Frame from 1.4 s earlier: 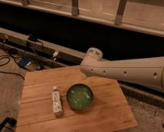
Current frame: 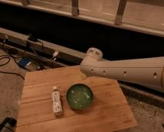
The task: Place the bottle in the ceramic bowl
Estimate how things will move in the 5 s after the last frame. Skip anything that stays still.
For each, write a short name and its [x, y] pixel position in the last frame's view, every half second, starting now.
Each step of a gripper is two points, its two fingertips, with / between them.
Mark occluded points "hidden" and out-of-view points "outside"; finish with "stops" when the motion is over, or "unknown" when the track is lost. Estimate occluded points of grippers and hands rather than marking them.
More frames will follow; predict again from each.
robot's right gripper: [98, 70]/[83, 79] [98, 70]/[83, 79] [97, 69]/[82, 78] [83, 68]/[67, 78] [76, 76]/[59, 85] [76, 76]/[58, 86] [64, 80]/[47, 94] [59, 83]/[44, 98] [60, 87]/[46, 102] [61, 88]/[47, 103] [59, 90]/[46, 105]

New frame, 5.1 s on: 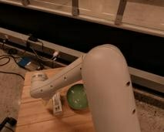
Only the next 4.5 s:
small white plastic bottle: [57, 102] [57, 102] [56, 103] [54, 99] [53, 92] [58, 83] [73, 83] [80, 87] [79, 88] [79, 88]
robot's right gripper: [59, 91]/[45, 105] [60, 94]/[47, 108] [58, 98]/[51, 106] [55, 101]/[54, 102] [50, 94]/[49, 95] [53, 82]/[53, 82] [71, 80]/[70, 80] [78, 83]/[75, 85] [82, 80]/[71, 88] [84, 79]/[69, 90]

